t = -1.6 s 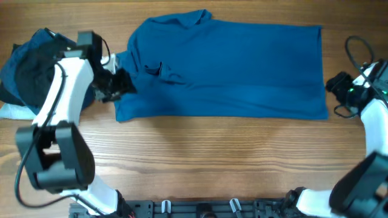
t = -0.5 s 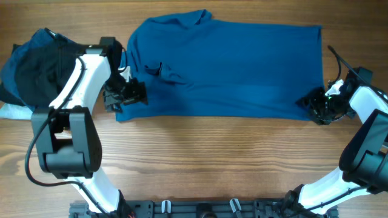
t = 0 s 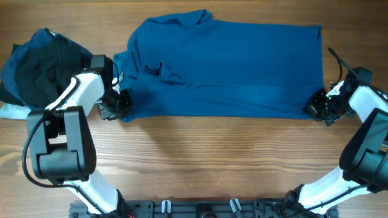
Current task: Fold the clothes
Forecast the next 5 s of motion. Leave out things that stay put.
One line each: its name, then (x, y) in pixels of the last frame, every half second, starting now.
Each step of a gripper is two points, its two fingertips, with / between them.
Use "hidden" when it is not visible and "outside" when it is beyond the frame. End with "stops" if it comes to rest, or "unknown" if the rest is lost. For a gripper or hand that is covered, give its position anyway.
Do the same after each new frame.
blue polo shirt: (221, 69) (226, 83) (232, 98) stops
robot's left gripper: (126, 116)/(131, 114) (126, 139)/(126, 139) (125, 145)/(131, 142) (136, 106)/(154, 97) (168, 31)/(189, 38) (186, 34)/(199, 42) (204, 41)/(205, 41) (196, 34)/(197, 34) (183, 36)/(183, 36) (182, 41)/(182, 41) (181, 44)/(181, 44)
robot's right gripper: (303, 110)/(305, 111) (312, 122)/(312, 122) (333, 132)/(339, 139) (342, 83)/(353, 99) (328, 81)/(339, 95) (325, 90)/(335, 103) (325, 92)/(335, 104) (327, 92)/(337, 104) (331, 73)/(342, 82) (324, 42)/(340, 52) (316, 41)/(332, 49)

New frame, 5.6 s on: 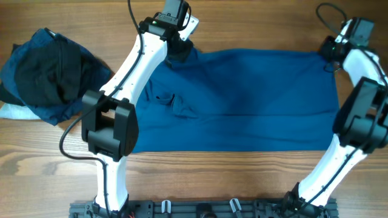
robot's left gripper: (180, 49)/(180, 49) (172, 57)/(172, 57) stops
robot's right gripper: (328, 48)/(329, 48) (333, 52)/(334, 52) (334, 44)/(334, 44) (329, 46)/(332, 47) (328, 45)/(333, 47) (327, 41)/(336, 44) (319, 45)/(329, 51) (327, 53)/(327, 53) (334, 38)/(347, 47) (317, 45)/(328, 53) (325, 52)/(325, 52)

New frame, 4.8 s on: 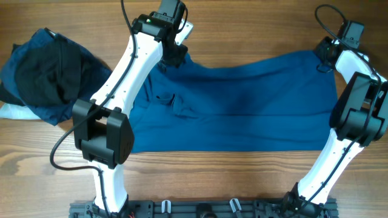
blue polo shirt: (233, 105) (233, 106) (233, 109) (233, 111) (231, 119) (230, 119) (230, 119) (230, 119) stops
robot's left gripper: (171, 56)/(172, 57) (170, 59)/(171, 59) (165, 70)/(166, 70) (160, 77)/(160, 77) (156, 94)/(156, 94) (151, 114)/(152, 114) (136, 108)/(160, 115) (136, 91)/(154, 94) (120, 64)/(154, 72) stops
robot's right gripper: (324, 50)/(326, 52) (334, 50)/(334, 50) (328, 56)/(328, 56) (321, 59)/(321, 59) (339, 91)/(339, 91) (341, 104)/(342, 105) (340, 103)/(353, 114) (342, 94)/(353, 105) (332, 108)/(345, 120) (328, 116)/(332, 119) (338, 103)/(339, 103)

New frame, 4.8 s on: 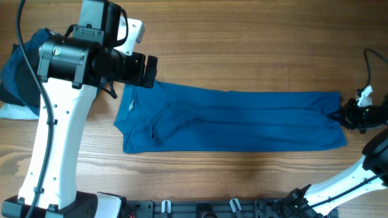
blue polo shirt: (230, 119) (224, 114) (209, 116) (197, 117) (197, 117) (197, 117) (197, 117) (197, 117) (198, 116) (200, 116) (201, 114)
robot's left gripper: (119, 65)/(155, 73) (119, 65)/(155, 73) (119, 66)/(154, 74) (119, 66)/(154, 74) (120, 66)/(153, 74) (120, 66)/(154, 74) (115, 75)/(151, 80) (123, 104)/(154, 101) (117, 133)/(141, 120) (139, 126)/(155, 113) (143, 120)/(155, 113)
robot's right gripper: (331, 116)/(331, 117) (314, 86)/(314, 86) (243, 105)/(244, 105) (196, 107)/(213, 106) (240, 99)/(241, 99) (214, 132)/(214, 132) (213, 114)/(213, 114) (207, 99)/(209, 99) (201, 87)/(210, 84) stops

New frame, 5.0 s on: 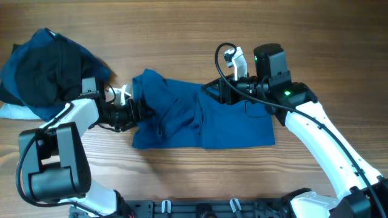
blue polo shirt: (201, 114) (203, 110) (202, 106) (183, 97) (185, 99) (190, 102) (190, 103) (191, 104) stops
robot's left gripper: (143, 120)/(155, 113) (144, 108)/(157, 101) (163, 104)/(164, 104) (139, 73)/(139, 73) (187, 97)/(192, 98) (186, 94)/(209, 100) (196, 84)/(196, 84) (228, 108)/(228, 108) (207, 102)/(207, 102) (217, 124)/(218, 124) (149, 91)/(172, 85)
robot's right gripper: (203, 89)/(211, 86) (203, 89)/(211, 86) (205, 90)/(212, 88) (261, 73)/(270, 75) (266, 74)/(276, 76) (264, 75)/(274, 77) (251, 79)/(261, 80) (251, 78)/(261, 80) (251, 78)/(261, 79) (251, 79)/(261, 80) (245, 88)/(254, 89)

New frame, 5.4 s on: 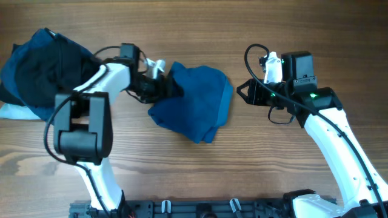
blue polo shirt: (193, 102) (198, 99) (146, 89) (94, 80) (42, 70) (45, 70) stops
robot's left gripper: (168, 98)/(183, 94) (183, 93)/(183, 93) (55, 53)/(57, 52) (10, 99)/(26, 78) outside (42, 78)/(44, 77) (47, 50)/(84, 40) (79, 78)/(119, 76) stops
robot's right gripper: (238, 90)/(247, 91) (238, 90)/(247, 91) (239, 92)/(248, 93) (237, 94)/(246, 95) (236, 90)/(245, 92) (237, 91)/(244, 93) (244, 70)/(255, 66) (246, 102)/(273, 87) (246, 95)/(275, 83) (266, 127)/(304, 101) (249, 131)/(279, 112)

